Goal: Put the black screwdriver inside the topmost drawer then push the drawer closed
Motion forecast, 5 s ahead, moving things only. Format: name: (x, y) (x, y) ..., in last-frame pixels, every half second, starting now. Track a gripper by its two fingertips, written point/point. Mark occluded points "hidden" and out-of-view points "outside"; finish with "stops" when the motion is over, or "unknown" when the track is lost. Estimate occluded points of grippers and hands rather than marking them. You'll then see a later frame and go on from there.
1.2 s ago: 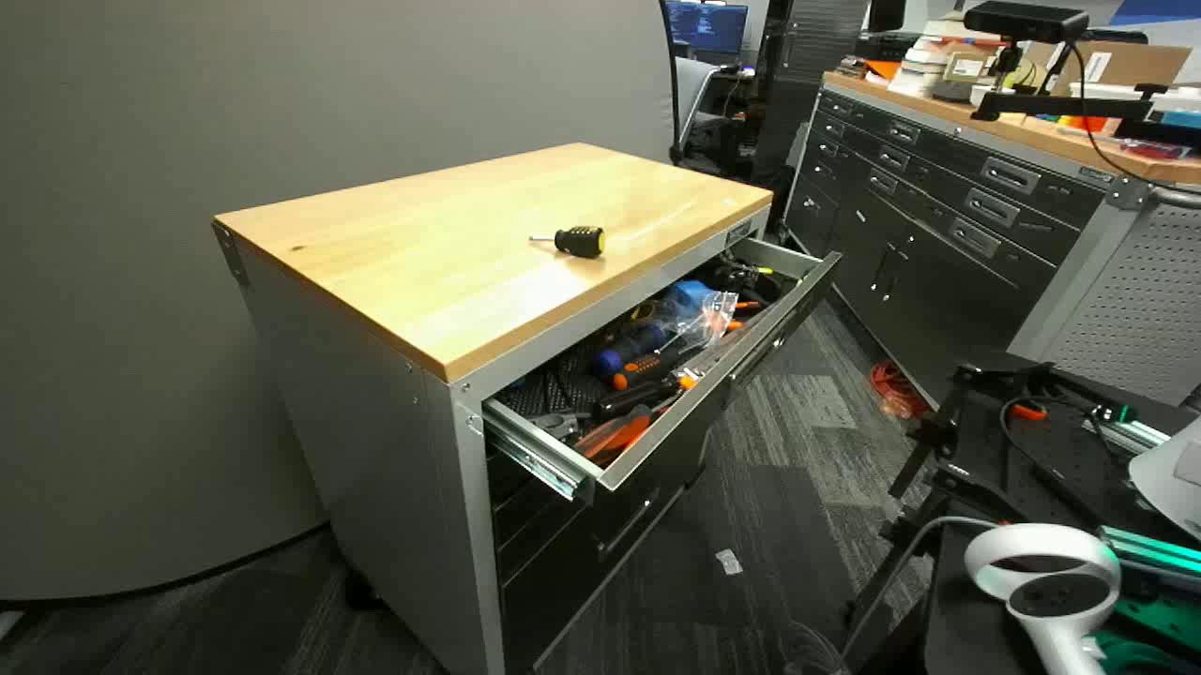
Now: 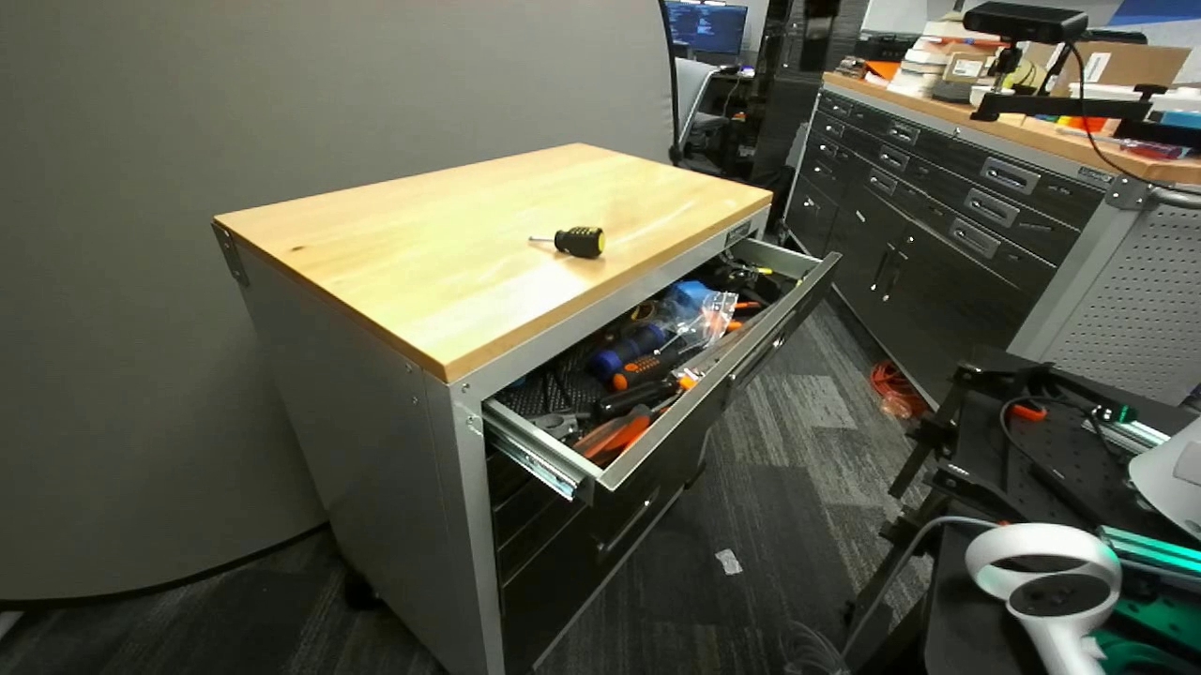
black and yellow stubby screwdriver: (574, 242) (574, 242) (574, 242) (574, 242) (582, 246) (640, 273) (694, 339) (717, 367) (723, 371) (724, 371) (687, 354)
black metal tool drawer: (661, 364) (661, 364) (661, 364) (661, 364) (661, 364) (661, 364) (669, 369) (681, 377) (684, 380) (685, 381) (659, 365)
gripper: (810, 68)/(810, 74) (663, 186)/(649, 203) (611, 221)/(591, 237) (597, 243)/(579, 256) (583, 250)/(574, 258) (641, 269)/(634, 279) (704, 352)/(695, 365) (720, 365)/(700, 389) (798, 322)/(776, 354) (827, 377)/(813, 399) (757, 411)/(756, 412)

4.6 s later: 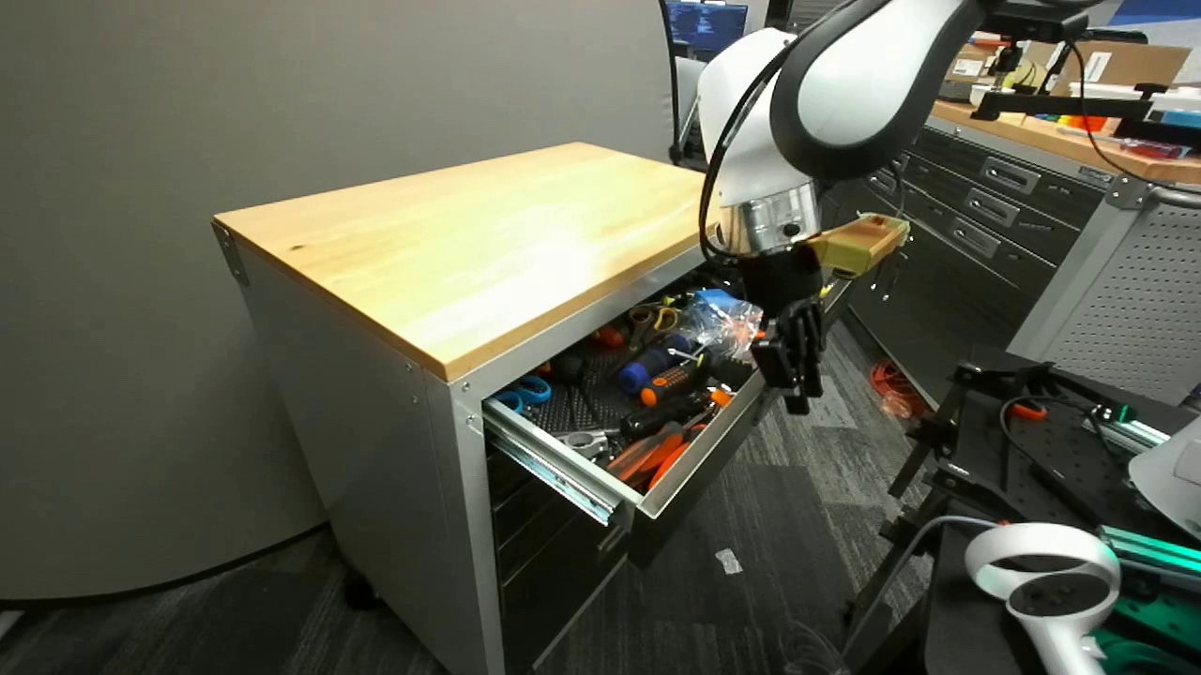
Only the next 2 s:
black and yellow stubby screwdriver: (724, 371) (681, 351) hidden hidden hidden
black metal tool drawer: (685, 381) (653, 361) (619, 351) (613, 349) (608, 347)
gripper: (812, 395)/(800, 413) (741, 404)/(741, 404) (676, 356)/(676, 356) (651, 330)/(651, 331) (643, 283)/(632, 293)

